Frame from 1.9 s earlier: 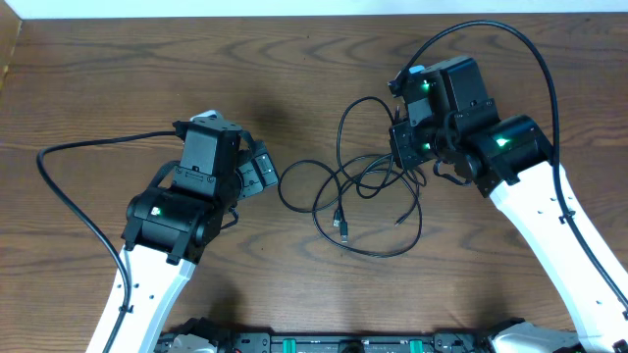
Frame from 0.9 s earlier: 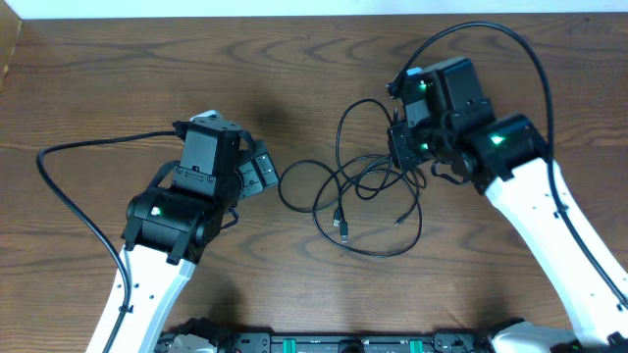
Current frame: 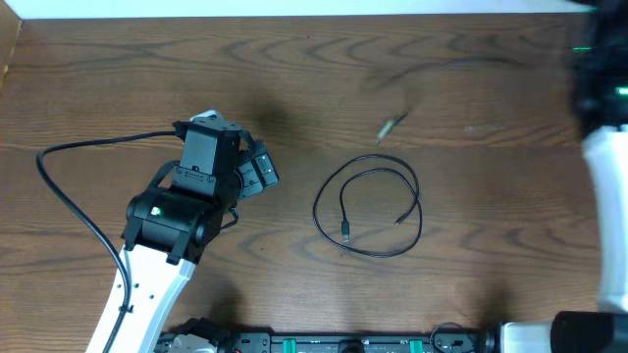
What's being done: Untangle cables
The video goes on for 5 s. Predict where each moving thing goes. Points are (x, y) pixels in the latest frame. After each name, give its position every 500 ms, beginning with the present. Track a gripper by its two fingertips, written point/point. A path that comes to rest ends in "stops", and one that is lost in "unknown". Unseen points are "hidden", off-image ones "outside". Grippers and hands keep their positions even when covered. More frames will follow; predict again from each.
long black USB cable: (466, 76) hidden (621, 93) (596, 58) (578, 79) (586, 103) (587, 140) (586, 158) stops
robot's right gripper: outside outside outside outside outside outside (597, 124)/outside outside (528, 96)/(572, 119) (399, 152)/(433, 127) (387, 180)/(412, 154)

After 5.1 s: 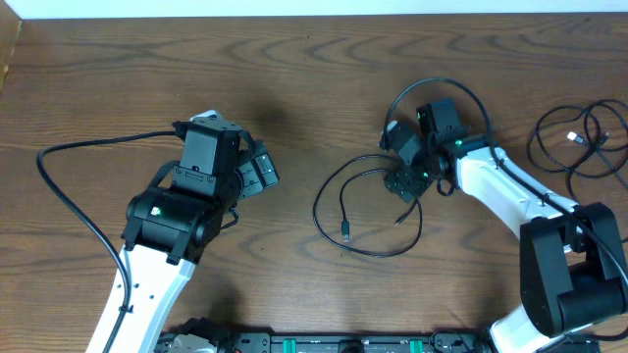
short black USB cable: (370, 204) (370, 204) (369, 205) (368, 205) (410, 103) (447, 21) (450, 45) (452, 65) (455, 89) (469, 86) (470, 86)
robot's right gripper: (389, 186)/(412, 161) (394, 186)/(409, 170) (395, 181)/(406, 170) (398, 173)/(398, 173) (400, 77)/(400, 77) (484, 37)/(484, 37) (459, 39)/(459, 39) (495, 60)/(495, 60) (508, 89)/(508, 89) (509, 68)/(552, 75) outside

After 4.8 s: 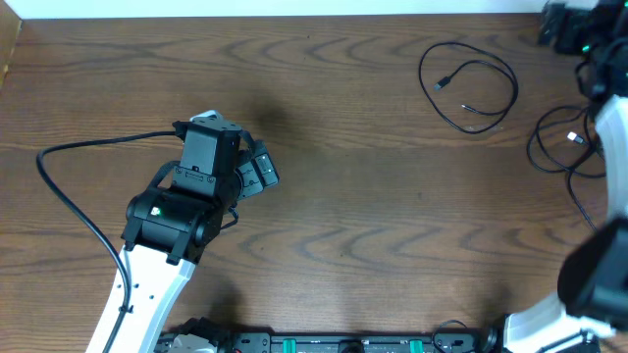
robot's right gripper: (554, 6)/(611, 11) outside (542, 22)/outside (596, 104)/outside outside outside outside outside outside (517, 264)/(614, 247) (483, 210)/(560, 191)

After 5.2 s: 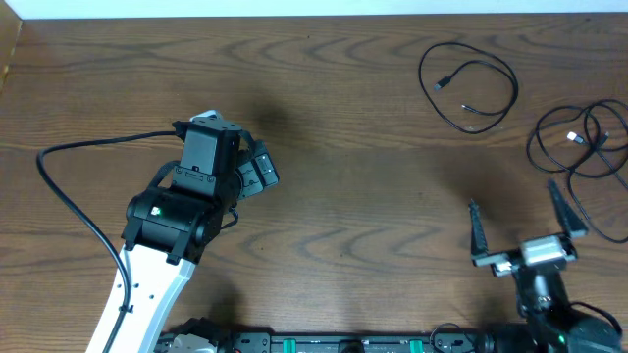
robot's left gripper: (215, 172)/(265, 154) (215, 172)/(265, 154) (215, 172)/(265, 154) (215, 172)/(265, 154) (215, 172)/(265, 154) (208, 170)/(259, 152) (157, 193)/(209, 174) (158, 222)/(208, 206) (163, 204)/(212, 191) (180, 199)/(231, 196) (189, 197)/(241, 199)
robot's right gripper: (473, 202)/(544, 182) (464, 196)/(524, 183) (464, 202)/(520, 192) stops

